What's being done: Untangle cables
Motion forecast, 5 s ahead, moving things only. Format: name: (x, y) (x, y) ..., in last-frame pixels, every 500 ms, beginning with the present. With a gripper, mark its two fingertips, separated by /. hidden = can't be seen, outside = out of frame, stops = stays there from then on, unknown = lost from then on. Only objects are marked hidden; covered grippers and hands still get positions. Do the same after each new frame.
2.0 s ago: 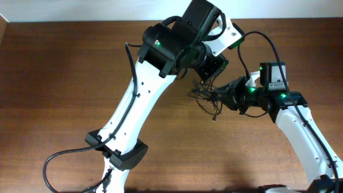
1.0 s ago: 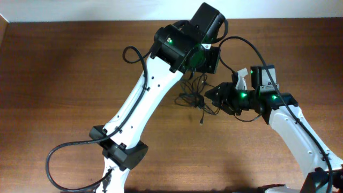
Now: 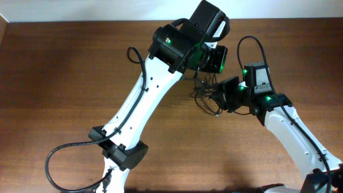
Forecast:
tangled black cables: (207, 95) (211, 96) (217, 86) (211, 82) (218, 85) (217, 109) (214, 114) (214, 114) (214, 114) (214, 113) (213, 107)
robot's left gripper: (218, 64)/(218, 64) (204, 57)/(204, 57) (187, 35)/(187, 35) (153, 44)/(153, 44) (153, 51)/(153, 51) (183, 76)/(188, 77) (179, 71)/(188, 73) (212, 98)/(227, 105) (237, 103)/(248, 111) (231, 108)/(231, 108) (224, 81)/(224, 81)
robot's right gripper: (210, 86)/(212, 96) (222, 99)/(222, 99) (237, 102)/(237, 102) (239, 95)/(239, 95) (247, 87)/(248, 87) (245, 96)/(247, 98) (255, 109)/(267, 116) (267, 111)/(282, 125) (272, 114)/(286, 130) (268, 113)/(281, 130) (242, 108)/(249, 112)

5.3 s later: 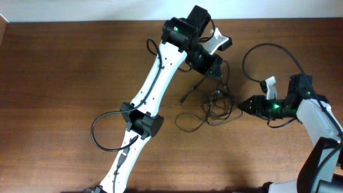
tangled black cables: (213, 104) (212, 107) (210, 104) (209, 104) (209, 104) (201, 103) (193, 99) (191, 98) (192, 99) (192, 103) (192, 106)
robot's left gripper: (221, 75)/(221, 75) (209, 84)/(209, 84) (175, 71)/(189, 73) (192, 74)/(206, 75) (215, 94)/(226, 95) (211, 102)/(211, 102) (188, 78)/(191, 79) (191, 71)/(200, 74) (207, 101)/(211, 103) (202, 95)/(214, 98) (200, 103)/(213, 99)
robot's right gripper: (239, 106)/(245, 108) (242, 105)/(243, 105) (241, 105)/(243, 105) (234, 101)/(240, 103) (243, 105)/(252, 110) (250, 107)/(260, 113) (250, 107)/(260, 113) stops

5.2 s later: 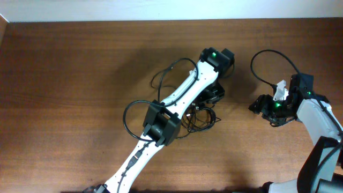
tangled black cables: (192, 108) (193, 99) (196, 89) (202, 88) (208, 93) (211, 95) (199, 93) (190, 91) (187, 90) (185, 88) (186, 87)
robot's left gripper: (202, 110)/(214, 104) (206, 103)/(210, 101) (225, 88)/(225, 88) (227, 81)/(227, 81) (236, 88)/(236, 88) (238, 91)/(238, 91) (229, 94)/(229, 94) (208, 83)/(213, 82) (194, 89)/(203, 90) (195, 96)/(203, 99) (207, 103)/(207, 103)
robot's right gripper: (250, 108)/(261, 115) (250, 108)/(261, 115) (236, 107)/(245, 112) (232, 98)/(236, 101) (231, 99)/(235, 102) (232, 102)/(232, 102) (235, 110)/(235, 110) (230, 111)/(240, 116) (226, 108)/(238, 114) (228, 109)/(240, 115) (242, 108)/(249, 114)

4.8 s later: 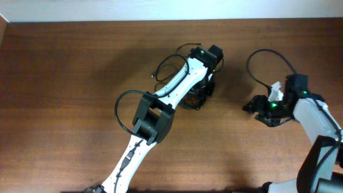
tangled black cables: (185, 87) (188, 88) (190, 89) (193, 91) (196, 92) (196, 92) (197, 93) (201, 95) (205, 96) (203, 96) (201, 95)
robot's left gripper: (201, 100)/(201, 100) (218, 109)/(218, 109) (205, 95)/(205, 95) (219, 99)/(219, 99) (225, 101)/(227, 101) (215, 93)/(221, 95) (219, 99)/(227, 102) (243, 110)/(250, 114) (213, 97)/(219, 100) (207, 91)/(212, 92) (206, 91)/(206, 91)
robot's right gripper: (244, 109)/(254, 117) (238, 109)/(242, 112) (235, 112)/(241, 116) (234, 111)/(241, 116) (231, 108)/(238, 113) (230, 108)/(238, 114) (237, 112)/(246, 119) (258, 113)/(266, 125) (241, 113)/(250, 122) (229, 112)/(237, 116) (249, 120)/(251, 121)

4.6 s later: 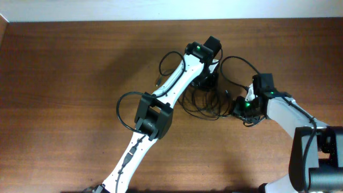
tangled black cables: (203, 96) (200, 94) (196, 93) (193, 92) (193, 92) (194, 92) (195, 93) (196, 94) (196, 94) (194, 93) (192, 93)
robot's left gripper: (208, 91)/(209, 92) (200, 89)/(200, 89) (194, 86)/(194, 86) (197, 88)/(197, 88) stops
robot's right gripper: (230, 113)/(236, 116) (252, 123)/(254, 124) (229, 103)/(240, 106) (221, 98)/(232, 100) (223, 96)/(235, 97) (229, 102)/(237, 103) (244, 124)/(254, 126) (234, 123)/(246, 124) (225, 109)/(237, 110) (218, 106)/(229, 107) (215, 109)/(229, 110)

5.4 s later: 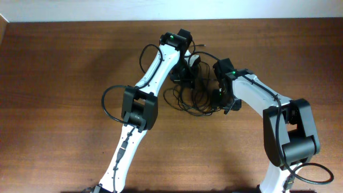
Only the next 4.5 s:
tangled black cables: (192, 93) (194, 93) (197, 93) (199, 93) (199, 92) (199, 92) (197, 89) (196, 86) (195, 88) (192, 93)
robot's left gripper: (195, 88)/(195, 88) (190, 88)/(190, 88) (171, 46)/(172, 46) (181, 76)/(198, 85) (194, 102)/(205, 114) (218, 108)/(225, 121) (215, 114)/(215, 114) (207, 84)/(207, 84) (174, 68)/(174, 68) (169, 96)/(169, 96)
robot's right gripper: (217, 107)/(229, 108) (241, 117)/(254, 121) (245, 120)/(259, 124) (245, 120)/(261, 126) (248, 118)/(264, 126) (248, 118)/(264, 126) (248, 118)/(264, 126) (251, 119)/(264, 126) (251, 119)/(264, 126) (254, 122)/(264, 126)

